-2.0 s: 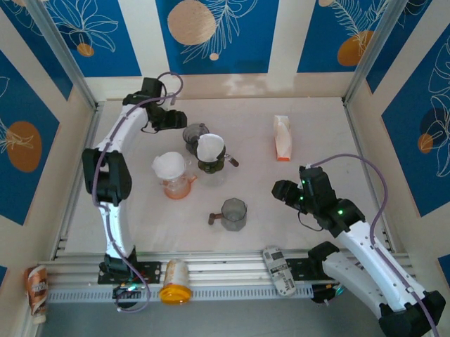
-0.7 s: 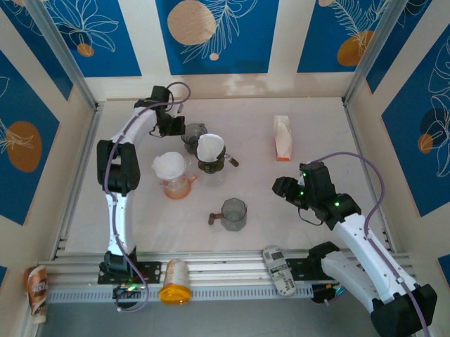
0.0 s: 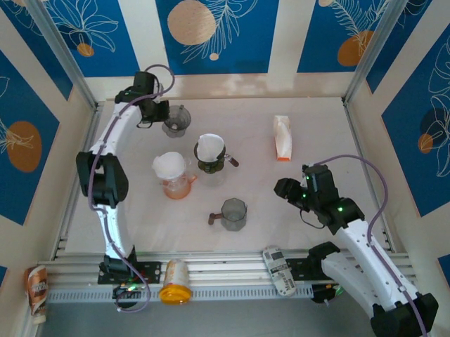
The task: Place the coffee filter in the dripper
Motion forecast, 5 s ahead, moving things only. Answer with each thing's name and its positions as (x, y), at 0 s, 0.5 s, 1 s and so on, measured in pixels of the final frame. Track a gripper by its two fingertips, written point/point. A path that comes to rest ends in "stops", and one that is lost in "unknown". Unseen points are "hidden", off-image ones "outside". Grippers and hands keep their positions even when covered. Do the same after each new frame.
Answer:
grey translucent dripper: (176, 121) (162, 98) (201, 144) (228, 181) (235, 198) (236, 201) stops
robot's left gripper: (164, 116)/(164, 116) (147, 97)/(147, 97) (179, 128)/(180, 128) (218, 181)/(219, 181) (223, 191)/(223, 191) (222, 194)/(223, 194) (220, 196)/(220, 196) (221, 199)/(225, 199) (217, 196)/(228, 196) (216, 196)/(226, 197) (222, 197)/(223, 197)
robot's right gripper: (278, 186)/(289, 192) (280, 189)/(290, 195) (280, 193)/(291, 199) (280, 195)/(291, 201) (280, 196)/(291, 201) (280, 196)/(291, 202) (280, 196)/(291, 202) (280, 196)/(291, 202) (274, 199)/(284, 204) (270, 203)/(281, 207) (270, 203)/(281, 207)

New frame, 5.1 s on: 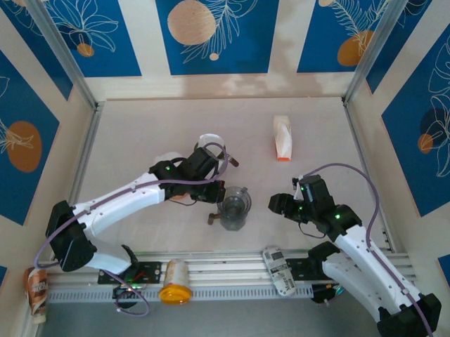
white paper coffee filter: (283, 138) (283, 138) (283, 138) (283, 138) (283, 138) (283, 138) (283, 139) (285, 143) (276, 159) (259, 187) (252, 203)
robot's left gripper: (222, 197)/(223, 197) (222, 197)/(224, 198) (210, 191)/(229, 194) (197, 181)/(220, 186) (196, 183)/(218, 188) (198, 184)/(219, 189) (197, 184)/(218, 190) (196, 184)/(216, 189) (190, 187)/(211, 190) (184, 189)/(205, 191) (184, 190)/(205, 192)
robot's right gripper: (270, 203)/(281, 207) (270, 204)/(281, 208) (270, 204)/(281, 208) (274, 164)/(284, 168) (279, 135)/(287, 138) (279, 126)/(285, 130) (282, 129)/(282, 129) (285, 130)/(285, 130) (277, 146)/(277, 146) (260, 183)/(260, 183) (247, 193)/(247, 193)

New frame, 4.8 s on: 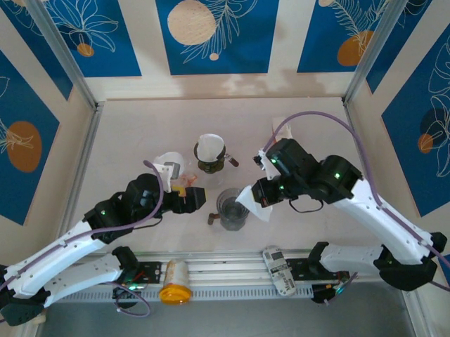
white paper coffee filter: (255, 203) (246, 204) (237, 203) (234, 201) stops
robot's left gripper: (184, 189)/(205, 192) (183, 189)/(204, 191) (183, 191)/(204, 193) (184, 192)/(205, 194) (203, 191)/(222, 195) (207, 197)/(222, 202) stops
robot's right gripper: (254, 194)/(254, 194) (233, 196)/(234, 196) (223, 198)/(223, 198) (222, 200)/(230, 197) (242, 195)/(256, 190) (244, 194)/(259, 189) (244, 193)/(250, 191) (242, 194)/(255, 189) (234, 202)/(251, 194) (236, 207)/(252, 200) (236, 209)/(252, 201)

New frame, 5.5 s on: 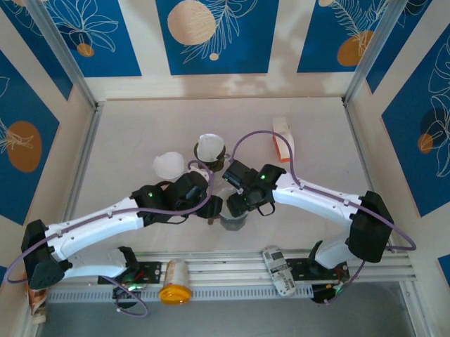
robot's left gripper: (206, 200)/(219, 204) (207, 201)/(220, 204) (208, 201)/(220, 204) (209, 202)/(221, 205) (209, 202)/(221, 205) (209, 202)/(222, 204) (209, 202)/(222, 205) (210, 202)/(222, 205) (210, 202)/(223, 205) (206, 193)/(222, 196) (213, 192)/(221, 193)
robot's right gripper: (236, 208)/(252, 200) (242, 198)/(259, 191) (244, 196)/(261, 190) (248, 202)/(263, 197) (242, 203)/(257, 197) (246, 206)/(261, 201) (236, 197)/(252, 190) (235, 189)/(251, 184) (241, 193)/(257, 188) (247, 200)/(259, 196) (247, 200)/(259, 197)

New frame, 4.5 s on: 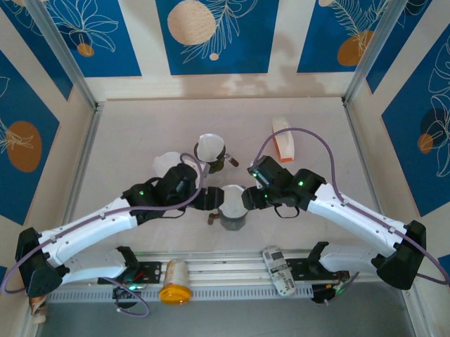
robot's left gripper: (206, 193)/(222, 195) (213, 192)/(221, 193) (213, 195)/(219, 195) (209, 194)/(221, 194) (212, 199)/(220, 199) (209, 200)/(222, 200) (214, 202)/(220, 202) (214, 202)/(221, 203) (210, 201)/(223, 201) (190, 182)/(211, 182) (132, 161)/(139, 156)
robot's right gripper: (247, 200)/(259, 196) (247, 200)/(259, 197) (245, 201)/(261, 196) (245, 203)/(260, 199) (245, 202)/(260, 198) (245, 203)/(260, 198) (244, 204)/(260, 199) (244, 207)/(260, 202) (248, 198)/(266, 193) (253, 192)/(271, 187) (257, 191)/(275, 187)

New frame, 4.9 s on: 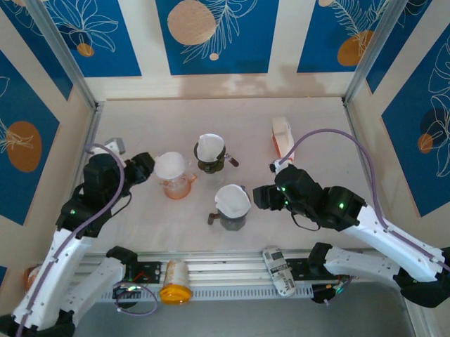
orange glass carafe with lined dripper: (174, 176) (174, 176) (174, 176) (174, 176) (180, 178) (185, 181) stops
robot's left gripper: (140, 161)/(151, 156) (143, 178)/(143, 178) (155, 172)/(156, 172) (165, 174)/(165, 174) (172, 176)/(172, 176) (175, 183)/(176, 183) (142, 176)/(146, 172) (111, 172)/(135, 159) (114, 171)/(140, 166) (117, 166)/(142, 161) (121, 157)/(146, 154)
robot's right gripper: (257, 191)/(275, 187) (261, 190)/(279, 186) (262, 190)/(280, 186) (262, 189)/(280, 185) (262, 191)/(279, 187) (262, 191)/(279, 187) (261, 189)/(286, 185) (269, 181)/(297, 179) (271, 182)/(299, 180) (277, 167)/(303, 171) (286, 150)/(311, 155)

